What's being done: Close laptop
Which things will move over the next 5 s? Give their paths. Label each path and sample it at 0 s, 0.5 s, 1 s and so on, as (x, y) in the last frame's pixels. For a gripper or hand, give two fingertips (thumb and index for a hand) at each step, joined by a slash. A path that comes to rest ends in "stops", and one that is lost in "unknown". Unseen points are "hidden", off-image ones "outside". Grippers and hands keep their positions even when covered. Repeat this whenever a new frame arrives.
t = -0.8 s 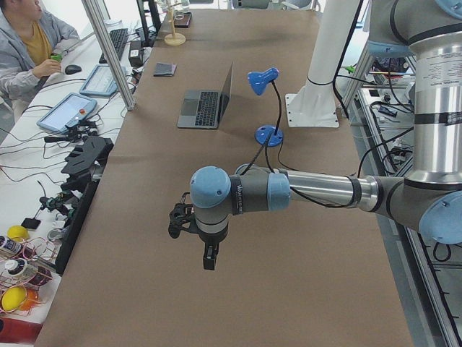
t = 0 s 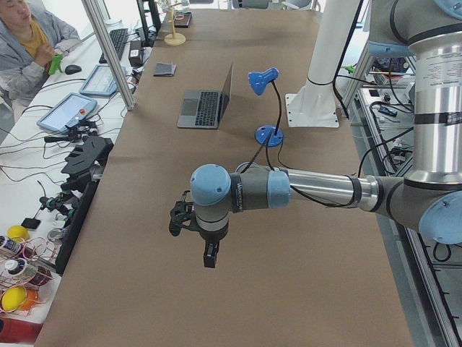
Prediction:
left gripper: (209, 267)/(210, 265) (212, 270)/(213, 267) (215, 269)/(216, 266) (219, 212)/(220, 209) (223, 154)/(223, 153) (235, 120)/(235, 118) (239, 110)/(239, 109) (237, 106)/(237, 105) (235, 102)/(235, 101) (224, 102)/(224, 100) (213, 101)/(213, 100)
right gripper: outside outside outside outside (242, 26)/(242, 25) (249, 46)/(249, 45) (250, 58)/(250, 57) (245, 62)/(245, 60) (239, 66)/(239, 64) (229, 66)/(229, 64) (218, 66)/(218, 64)
human hand on the left: (49, 46)/(53, 51) (41, 30)/(44, 28) (33, 14)/(35, 7) (25, 19)/(26, 11) (17, 24)/(16, 16) (9, 30)/(10, 24) stops

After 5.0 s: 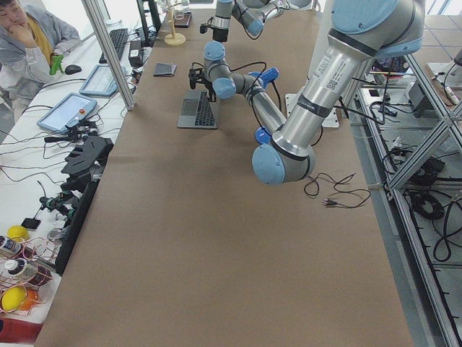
left gripper: (212, 101)/(212, 100) (202, 108)/(202, 106) (193, 114)/(193, 113) (189, 117)/(189, 116) (185, 120)/(185, 118) (182, 133)/(183, 131) (181, 155)/(181, 153) (192, 200)/(192, 197) (209, 249)/(210, 246) (213, 253)/(214, 250) (217, 257)/(217, 254)
right gripper: (217, 66)/(217, 64) (206, 74)/(206, 73) (195, 82)/(195, 80) (194, 79)/(194, 78) (194, 76)/(194, 75) (195, 65)/(195, 63) (197, 45)/(197, 44) (209, 28)/(209, 27) (224, 15)/(224, 14) stops

